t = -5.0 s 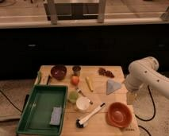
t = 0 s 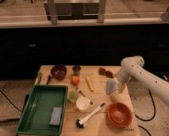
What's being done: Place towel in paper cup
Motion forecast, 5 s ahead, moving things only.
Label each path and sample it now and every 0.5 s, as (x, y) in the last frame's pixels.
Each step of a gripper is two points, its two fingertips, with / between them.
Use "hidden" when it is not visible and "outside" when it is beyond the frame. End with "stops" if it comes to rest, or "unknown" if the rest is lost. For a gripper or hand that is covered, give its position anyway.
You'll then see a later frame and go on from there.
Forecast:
gray folded towel: (112, 87) (112, 87) (112, 87) (112, 87) (112, 87) (112, 87) (112, 87) (112, 87) (112, 87) (113, 88) (114, 90)
robot's right gripper: (119, 93)/(114, 78) (119, 93)/(114, 78) (119, 93)/(114, 79) (119, 94)/(114, 80) (120, 94)/(115, 80) (120, 94)/(114, 80) (119, 94)/(114, 80) (120, 94)/(114, 81) (118, 93)/(111, 80) (115, 92)/(109, 82) (111, 88)/(110, 86)

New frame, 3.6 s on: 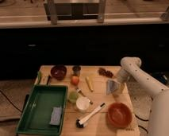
gray folded towel: (112, 87) (112, 87) (113, 88) (113, 90) (112, 91) (112, 91) (111, 92) (110, 92) (109, 92) (108, 93) (107, 93)
robot's right gripper: (120, 94)/(113, 80) (117, 93)/(110, 80) (114, 91)/(108, 83) (111, 88)/(110, 87) (112, 87)/(112, 86) (113, 82)/(113, 81) (113, 80)/(112, 79) (112, 79)/(111, 78) (111, 79)/(110, 78) (109, 80)/(108, 80) (107, 82)/(106, 82)

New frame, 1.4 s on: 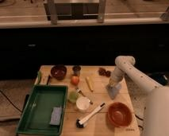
gray folded towel: (114, 90) (113, 91) (112, 91) (111, 91) (110, 92) (109, 92) (108, 93) (107, 93) (106, 94) (105, 94) (105, 94)
robot's right gripper: (111, 88)/(110, 86) (112, 87)/(111, 87) (113, 83)/(113, 82) (113, 80)/(112, 79) (112, 79)/(112, 78) (111, 79)/(110, 78) (109, 80)/(108, 79) (108, 82)/(107, 81) (107, 84)/(106, 84) (107, 88)/(105, 86) (106, 90)/(104, 89)

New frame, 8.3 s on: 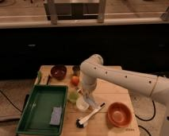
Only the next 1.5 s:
gray folded towel: (91, 102) (90, 102) (88, 102) (87, 101)
robot's right gripper: (87, 97)/(86, 97) (85, 98)/(84, 98) (83, 100)/(82, 99) (84, 98)/(82, 97)

